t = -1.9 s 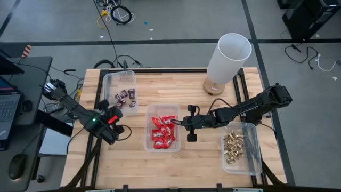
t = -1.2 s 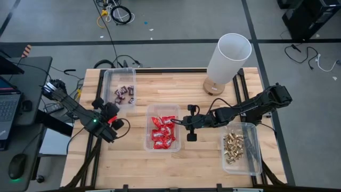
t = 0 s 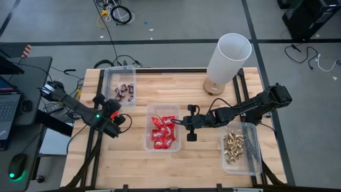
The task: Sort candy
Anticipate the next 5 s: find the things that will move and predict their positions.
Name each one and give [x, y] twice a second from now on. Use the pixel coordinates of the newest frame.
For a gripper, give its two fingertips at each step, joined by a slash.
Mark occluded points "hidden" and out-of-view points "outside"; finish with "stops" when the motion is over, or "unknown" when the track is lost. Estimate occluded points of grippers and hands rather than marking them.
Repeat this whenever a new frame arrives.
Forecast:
robot's left gripper: [117, 102]/[117, 102] [124, 119]/[124, 119] [118, 107]/[118, 107] [115, 103]/[115, 103] [114, 101]/[114, 101] [119, 101]/[119, 101] [137, 111]/[137, 111] [137, 111]/[137, 111] [134, 110]/[134, 110] [133, 109]/[133, 109] [131, 108]/[131, 108]
robot's right gripper: [179, 123]/[179, 123] [179, 123]/[179, 123] [179, 124]/[179, 124] [179, 124]/[179, 124] [179, 124]/[179, 124] [180, 120]/[180, 120] [181, 131]/[181, 131] [168, 151]/[168, 151] [165, 165]/[165, 165] [174, 154]/[174, 154] [173, 146]/[173, 146]

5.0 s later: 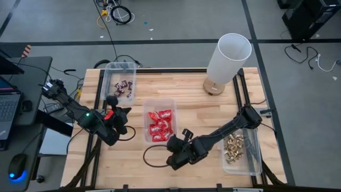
clear container of red candies: [160, 122] [156, 113] [154, 109] [152, 105] [151, 104] [151, 103] [150, 100] [150, 96] [150, 91] [151, 87] [151, 84]
robot's left gripper: [131, 108]/[131, 108] [125, 104]/[125, 104] stops
robot's right gripper: [173, 146]/[173, 146] [170, 136]/[170, 136] [166, 131]/[166, 131] [163, 127]/[163, 127] [158, 125]/[158, 125] [154, 129]/[154, 129] [152, 122]/[152, 122] [152, 116]/[152, 116] [151, 110]/[151, 110] [152, 104]/[152, 104] [151, 101]/[151, 101]

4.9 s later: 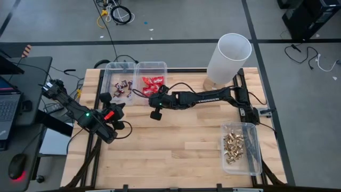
clear container of gold candies: [240, 148] [240, 148] [240, 148] [240, 148] [240, 148] [238, 148] [235, 147] [231, 146] [223, 144] [214, 139] [206, 133]
robot's left gripper: [125, 103]/[125, 103] [125, 103]/[125, 103] [129, 107]/[129, 107] stops
robot's right gripper: [151, 101]/[151, 101] [152, 111]/[152, 111] [171, 127]/[171, 127] [204, 134]/[204, 134] [220, 137]/[220, 137] [233, 140]/[233, 140] [224, 141]/[224, 141] [212, 142]/[212, 142] [199, 136]/[199, 136] [190, 127]/[190, 127] [185, 117]/[185, 117]

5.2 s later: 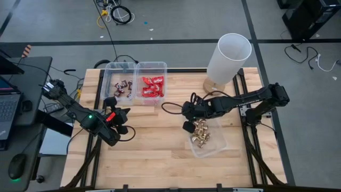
clear container of gold candies: [204, 131] [204, 131] [204, 131] [203, 130] [202, 129] [201, 129] [198, 125] [195, 121] [192, 118] [190, 114] [189, 111]
robot's right gripper: [184, 115]/[184, 115] [190, 128]/[190, 128] [207, 166]/[207, 166] [224, 161]/[224, 161] [219, 157]/[219, 157] [216, 153]/[216, 153] [213, 148]/[213, 148] [209, 143]/[209, 143] [203, 140]/[203, 140] [200, 136]/[200, 136] [197, 133]/[197, 133]

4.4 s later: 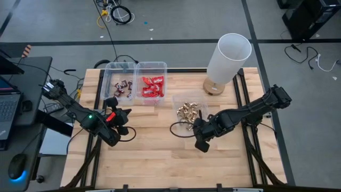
clear container of gold candies: [191, 115] [189, 112] [188, 109] [186, 107] [185, 104] [184, 103] [184, 101] stops
robot's right gripper: [201, 137]/[201, 137] [197, 134]/[197, 134] [195, 130]/[195, 130] [193, 127]/[193, 127] [191, 124]/[191, 124] [190, 122]/[190, 122] [188, 120]/[188, 120] [185, 119]/[185, 119] [185, 121]/[185, 121] [188, 122]/[188, 122] [189, 123]/[189, 123]

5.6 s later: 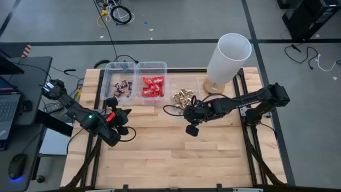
clear container of gold candies: [183, 99] [183, 97] [183, 95] [183, 93] [183, 92] [182, 90] [182, 88] [182, 86] [183, 85] stops
robot's right gripper: [188, 120]/[188, 120] [187, 118]/[187, 118] [187, 116]/[187, 116] [186, 114]/[186, 114] [186, 111]/[186, 111] [186, 109]/[186, 109] [185, 108]/[185, 108] [185, 106]/[185, 106] [185, 103]/[185, 103] stops

